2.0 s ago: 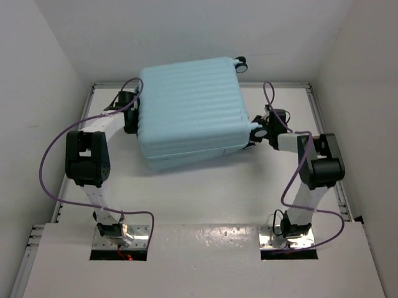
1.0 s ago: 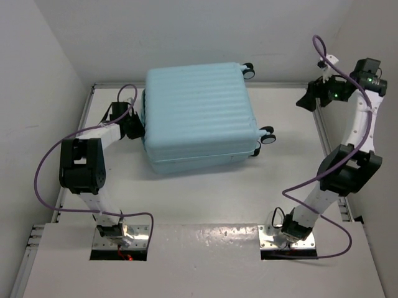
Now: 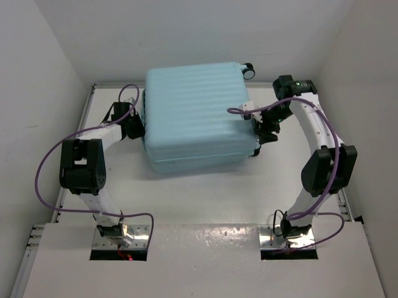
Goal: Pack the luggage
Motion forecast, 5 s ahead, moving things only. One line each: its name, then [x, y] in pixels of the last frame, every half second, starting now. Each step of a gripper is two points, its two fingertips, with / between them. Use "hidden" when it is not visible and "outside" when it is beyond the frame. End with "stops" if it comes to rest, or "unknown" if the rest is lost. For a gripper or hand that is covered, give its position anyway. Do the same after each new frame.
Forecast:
light blue wheeled suitcase: [200, 116] [196, 114] [195, 111] [194, 108] [193, 106] stops
robot's right gripper: [259, 143]/[257, 130] [256, 133]/[255, 122] [255, 122]/[255, 111] [253, 113]/[255, 101] [256, 126]/[266, 112] [259, 150]/[260, 150] [231, 153]/[239, 151] [226, 146]/[231, 145] [228, 140]/[229, 140] [235, 138]/[235, 138] [252, 131]/[252, 131]

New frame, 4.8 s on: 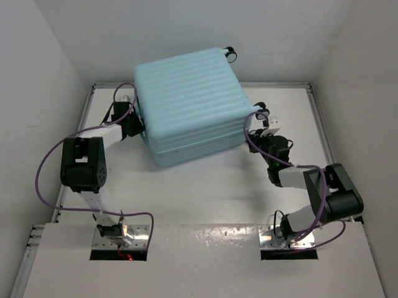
light blue wheeled suitcase: [193, 106] [194, 101] [192, 96] [191, 96] [190, 96] [188, 99] [190, 103] [195, 105] [195, 105] [196, 104] [201, 101]
robot's left gripper: [145, 130]/[145, 130] [145, 125]/[146, 124] [143, 119]/[144, 119] [143, 117]/[144, 117] [144, 117]/[145, 117] [140, 115]/[144, 114] [139, 105]/[150, 101] [108, 50]/[117, 44] [115, 110]/[125, 102] [130, 134]/[139, 127] [138, 113]/[145, 104]
robot's right gripper: [248, 135]/[249, 135] [252, 118]/[252, 118] [243, 102]/[243, 102] [237, 90]/[245, 92] [239, 116]/[245, 118] [236, 127]/[240, 129] [216, 175]/[222, 177] [242, 159]/[251, 159] [244, 148]/[250, 151] [228, 151]/[231, 152] [212, 169]/[218, 166]

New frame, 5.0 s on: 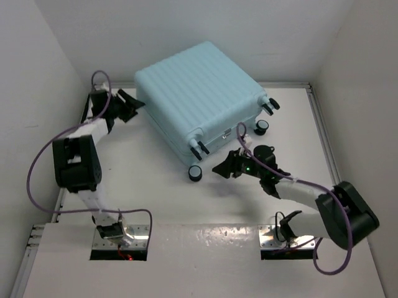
light blue wheeled suitcase: [201, 101] [201, 100] [201, 100] [201, 100] [196, 101] [192, 101] stops
robot's left gripper: [138, 112]/[145, 104] [124, 104]/[141, 95] [133, 122]/[152, 119] [136, 121]/[157, 119] [134, 117]/[155, 115] [126, 122]/[148, 119] [128, 128]/[150, 126] [129, 133]/[152, 132] [139, 136]/[160, 137] [150, 143]/[171, 142] [163, 146]/[183, 144]
robot's right gripper: [212, 169]/[218, 166] [249, 154]/[260, 153] [287, 118]/[294, 121] [256, 115]/[262, 118] [251, 126]/[255, 129] [260, 128]/[272, 134] [246, 125]/[265, 120] [243, 122]/[253, 118] [246, 119]/[255, 113] [242, 119]/[254, 113] [238, 115]/[256, 107]

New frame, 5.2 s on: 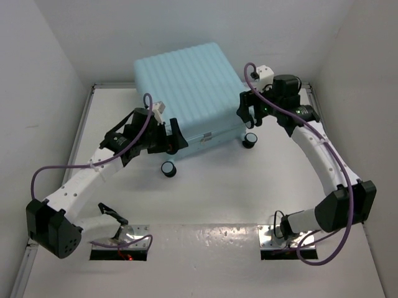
robot's left gripper: [168, 147]/[187, 144] [172, 147]/[186, 142] [173, 147]/[186, 141] [173, 143]/[185, 136] [172, 141]/[184, 134] stops
robot's right gripper: [239, 111]/[257, 103] [232, 150]/[243, 145] [202, 154]/[214, 148] [192, 136]/[204, 133] [200, 150]/[214, 144] [196, 141]/[204, 138] [208, 139]/[210, 139] [211, 131]/[212, 131] [214, 141]/[214, 141] [210, 138]/[210, 138] [208, 136]/[209, 136]

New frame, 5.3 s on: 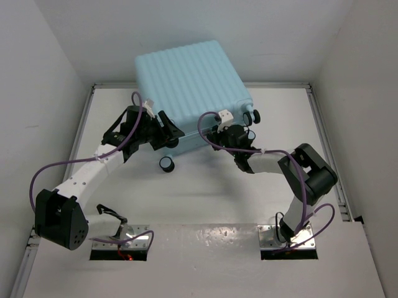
light blue wheeled suitcase: [190, 97] [190, 98] [191, 98] [197, 99] [211, 103] [207, 100] stops
robot's left gripper: [172, 141]/[183, 133] [171, 141]/[182, 133] [163, 138]/[174, 130] [144, 131]/[148, 126] [154, 134]/[170, 124] [161, 133]/[179, 124] [176, 137]/[194, 129] [195, 142]/[214, 134] [203, 145]/[223, 137] [218, 157]/[238, 146] [224, 151]/[235, 144]
robot's right gripper: [208, 135]/[209, 135] [209, 135]/[209, 135] [229, 134]/[229, 134] [246, 132]/[247, 132] [265, 127]/[265, 127] [255, 119]/[256, 119] [255, 121]/[255, 121] [249, 125]/[249, 125] [251, 125]/[251, 125] stops

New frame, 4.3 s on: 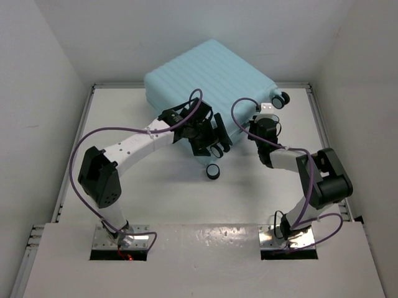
light blue wheeled suitcase: [210, 100] [207, 100] [205, 100] [198, 99] stops
robot's left gripper: [212, 154]/[232, 144] [222, 157]/[242, 146] [214, 149]/[228, 141] [167, 144]/[187, 136] [157, 134]/[179, 132] [171, 142]/[193, 138] [180, 146]/[201, 141] [182, 149]/[200, 144] [177, 150]/[195, 144] stops
robot's right gripper: [251, 125]/[251, 125] [250, 127]/[251, 127] [251, 128]/[252, 128] [239, 132]/[243, 131] [245, 137]/[258, 132] [262, 139]/[275, 139] [264, 139]/[277, 139] [265, 140]/[276, 140] [260, 143]/[271, 143] [257, 143]/[267, 143] [242, 143]/[253, 141]

